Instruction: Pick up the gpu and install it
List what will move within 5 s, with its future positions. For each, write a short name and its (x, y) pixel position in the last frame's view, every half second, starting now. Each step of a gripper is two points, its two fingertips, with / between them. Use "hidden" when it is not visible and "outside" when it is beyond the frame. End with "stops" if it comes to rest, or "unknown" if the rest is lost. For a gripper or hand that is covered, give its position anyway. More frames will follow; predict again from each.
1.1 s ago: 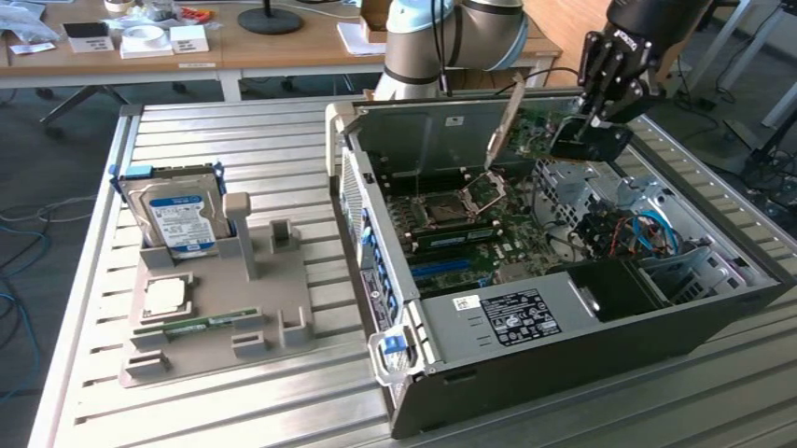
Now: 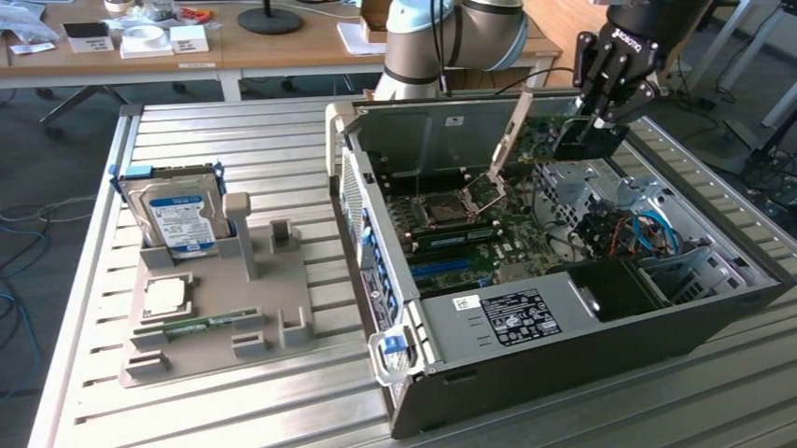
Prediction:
graphics card with black fan: (562, 137) (562, 137) (560, 139) (557, 142) (550, 147) (548, 149) (548, 149) (546, 154) stops
gripper: (578, 131)/(585, 140) (578, 131)/(586, 140) (577, 133)/(584, 142) (572, 136)/(580, 145) (565, 141)/(573, 150) (564, 142)/(571, 151) (564, 142)/(571, 151) (561, 147)/(569, 156) (560, 150)/(567, 159) stops

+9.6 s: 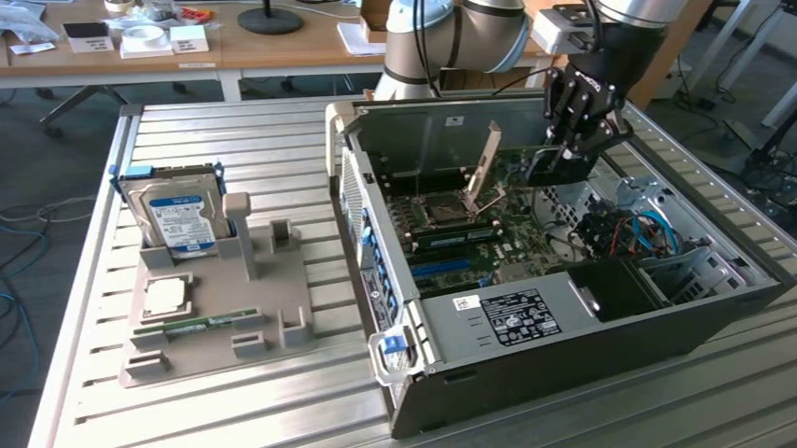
graphics card with black fan: (533, 168) (532, 168) (528, 171) (523, 175) (522, 176) (522, 176) (521, 176) (521, 177) (517, 177) (514, 177) (510, 177)
gripper: (550, 159)/(557, 168) (550, 159)/(557, 169) (549, 159)/(556, 169) (540, 168)/(547, 177) (540, 168)/(547, 177) (540, 168)/(547, 177) (540, 168)/(547, 177) (539, 168)/(545, 177) (535, 168)/(542, 178) stops

